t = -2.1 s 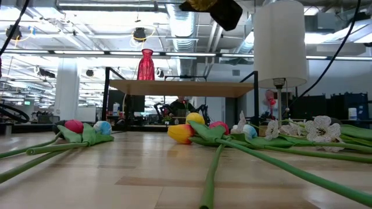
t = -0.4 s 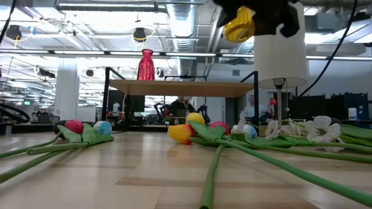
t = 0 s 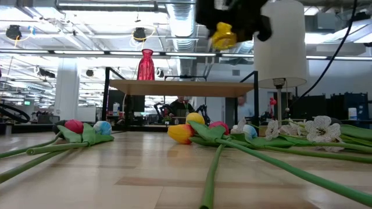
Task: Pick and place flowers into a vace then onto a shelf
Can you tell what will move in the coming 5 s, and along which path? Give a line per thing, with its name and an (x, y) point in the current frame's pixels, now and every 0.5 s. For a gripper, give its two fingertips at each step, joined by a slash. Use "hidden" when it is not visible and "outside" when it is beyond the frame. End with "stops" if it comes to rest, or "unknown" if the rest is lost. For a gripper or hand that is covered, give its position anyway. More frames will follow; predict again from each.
yellow glass vase: (224, 37) (207, 46) (206, 58) (206, 65) (208, 69) (211, 71) stops
robot's right gripper: (208, 38)/(226, 43) (191, 53)/(207, 59) (193, 57)/(209, 61) (194, 61)/(210, 65) (195, 62)/(211, 66) (199, 64)/(214, 66) (200, 64)/(216, 67) (199, 63)/(215, 66) (199, 62)/(215, 66) (200, 60)/(217, 63) (202, 59)/(219, 63)

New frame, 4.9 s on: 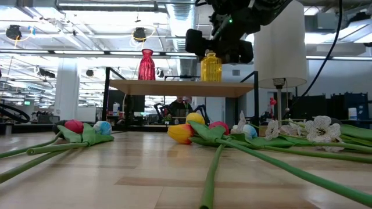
robot's right gripper: (200, 59)/(217, 63) (202, 59)/(219, 63) (202, 59)/(219, 63) (202, 60)/(219, 63) (198, 58)/(222, 63) (201, 50)/(226, 55) (201, 39)/(228, 43) (205, 33)/(225, 37) (206, 51)/(207, 52) (214, 58)/(214, 58) (214, 63)/(214, 63)

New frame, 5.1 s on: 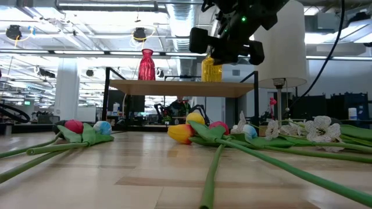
robot's right gripper: (214, 63)/(214, 63) (215, 64)/(215, 64) (215, 65)/(215, 65) (208, 13)/(208, 13) outside outside outside outside outside outside outside

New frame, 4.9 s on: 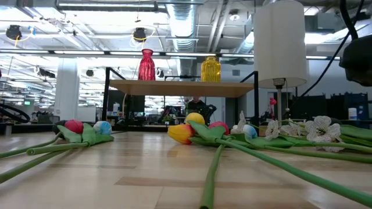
black tulip: (357, 131) (334, 125) (311, 20) (267, 20) (215, 6) (213, 5) (214, 10) (210, 18) (210, 30) (211, 36) (210, 38)
robot's right gripper: outside outside outside outside outside (212, 2)/(212, 2) (215, 9)/(215, 9) (209, 19)/(209, 19) (210, 31)/(210, 31) (211, 35)/(212, 35) (209, 36)/(213, 37)

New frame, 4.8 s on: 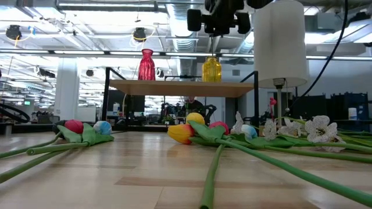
black tulip: (212, 38) (208, 38) (205, 38) stops
yellow tulip: (244, 150) (244, 150) (244, 150) (244, 150) (244, 150) (244, 150) (244, 150) (244, 150) (244, 150) (241, 150) (228, 151)
robot's left gripper: outside outside outside outside outside outside outside outside outside (117, 9)/outside (124, 4)/outside
robot's right gripper: (210, 36)/(212, 36) (207, 35)/(213, 35) (202, 29)/(212, 30) outside outside outside outside outside (358, 112)/(367, 119) (333, 138)/(344, 142) (327, 142)/(330, 142)

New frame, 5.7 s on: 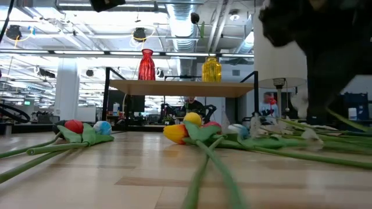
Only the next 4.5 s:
white crochet flower sprig: (296, 128) (299, 127) (301, 127) (302, 127) (302, 128) (302, 127) (298, 126) (295, 121) (301, 100) (308, 78)
yellow tulip: (209, 152) (208, 152) (207, 152) (206, 152) (206, 152) (206, 152) (206, 152) (206, 151) (202, 151) (198, 150)
pink tulip: (207, 155) (206, 155) (206, 155) (206, 155) (206, 155) (206, 155) (206, 155) (205, 155) (202, 155) (199, 155)
light blue tulip: (282, 142) (281, 142) (281, 143) (280, 143) (280, 143) (280, 143) (280, 143) (283, 139) (291, 116) (299, 93)
robot's left gripper: (124, 3)/outside outside outside (117, 3)/outside (119, 6)/outside (121, 7)/outside stops
robot's right gripper: (316, 107)/(316, 107) (349, 19)/(349, 19) outside (346, 74)/(346, 74) outside outside (358, 150)/outside outside outside outside

